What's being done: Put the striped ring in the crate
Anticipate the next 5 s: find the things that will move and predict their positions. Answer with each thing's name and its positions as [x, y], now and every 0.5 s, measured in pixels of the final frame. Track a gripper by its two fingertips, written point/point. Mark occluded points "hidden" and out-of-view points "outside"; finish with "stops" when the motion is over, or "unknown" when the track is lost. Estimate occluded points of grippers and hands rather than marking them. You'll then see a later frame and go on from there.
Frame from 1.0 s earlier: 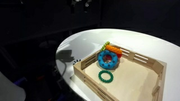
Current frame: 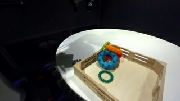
gripper: [89, 12]/[77, 14] [90, 24]/[79, 23] [89, 38]/[79, 35] [89, 40]/[79, 36] [88, 43]/[78, 39] [86, 51]/[77, 45] [82, 56]/[73, 50] [83, 56]/[75, 50] [82, 58]/[74, 51] [81, 59]/[73, 52] [78, 61]/[70, 54]

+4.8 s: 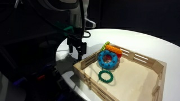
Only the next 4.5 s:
black and white striped ring: [78, 63] [78, 63] [78, 63] [79, 60] [81, 56] [83, 52] [89, 53] [97, 56] [96, 62] [87, 73]
gripper: [79, 60]/[71, 53] [78, 61]/[70, 54] [77, 63]/[69, 56] [76, 61]/[73, 57] [76, 59]/[75, 58] [80, 51]/[79, 51] [89, 42]/[87, 41] [97, 42]/[96, 41] [102, 44]/[97, 40] [99, 45]/[90, 38]

